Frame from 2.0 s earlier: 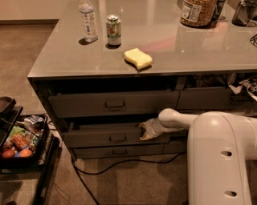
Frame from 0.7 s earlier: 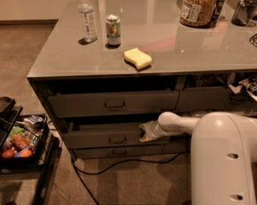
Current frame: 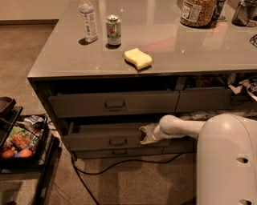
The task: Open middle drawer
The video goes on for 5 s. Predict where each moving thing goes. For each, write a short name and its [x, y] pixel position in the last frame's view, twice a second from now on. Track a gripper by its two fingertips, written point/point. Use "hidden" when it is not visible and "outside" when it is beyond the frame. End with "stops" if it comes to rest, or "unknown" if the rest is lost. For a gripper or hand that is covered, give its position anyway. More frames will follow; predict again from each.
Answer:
robot gripper: [140, 129]/[141, 143] [140, 129]/[141, 143] [139, 130]/[140, 144] [139, 130]/[140, 144] [139, 127]/[142, 149] [138, 126]/[143, 150] [139, 123]/[144, 153] [139, 121]/[145, 155] [139, 121]/[146, 155] [138, 123]/[149, 159] [138, 128]/[153, 165]

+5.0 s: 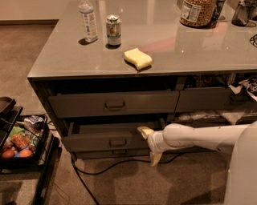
robot gripper: [138, 128]/[153, 165] [138, 135]/[147, 158] [140, 143]/[142, 149] [141, 137]/[142, 140] [143, 129]/[143, 132] [141, 128]/[141, 132] [139, 128]/[139, 131] [137, 127]/[138, 129] [138, 127]/[139, 129] [136, 125]/[136, 128] [135, 128]/[136, 131]

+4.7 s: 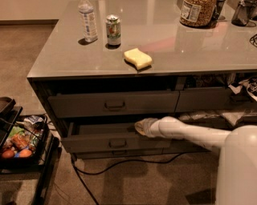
robot gripper: [135, 125]/[136, 128] [135, 130]/[136, 133] [135, 135]/[136, 139] [136, 134]/[137, 138] [141, 130]/[143, 134] [145, 128]/[146, 132] [145, 129]/[146, 132] [143, 129]/[144, 132] [140, 129]/[141, 133] [141, 135]/[142, 139] [141, 143]/[142, 147]

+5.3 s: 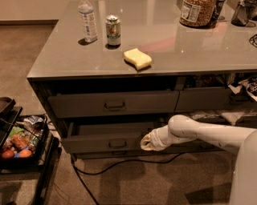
gray drawer with metal handle: [116, 135] [116, 135] [116, 135] [116, 135] [116, 136] [116, 139] [116, 145] [117, 150] [117, 156] [117, 159] [117, 160]
robot gripper: [141, 144]/[142, 148] [141, 132]/[142, 136] [142, 125]/[143, 129] [143, 127]/[145, 131] [143, 128]/[145, 132] [144, 133]/[145, 137] [144, 143]/[145, 148] [142, 155]/[143, 159] [139, 166]/[140, 171] [135, 174]/[137, 179] [133, 181]/[134, 186]

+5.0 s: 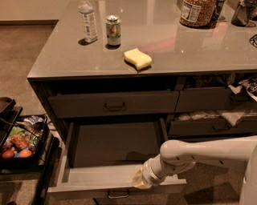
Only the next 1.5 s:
robot gripper: [133, 181]/[134, 186] [133, 179]/[135, 184] [134, 177]/[135, 181] [140, 158]/[141, 162]

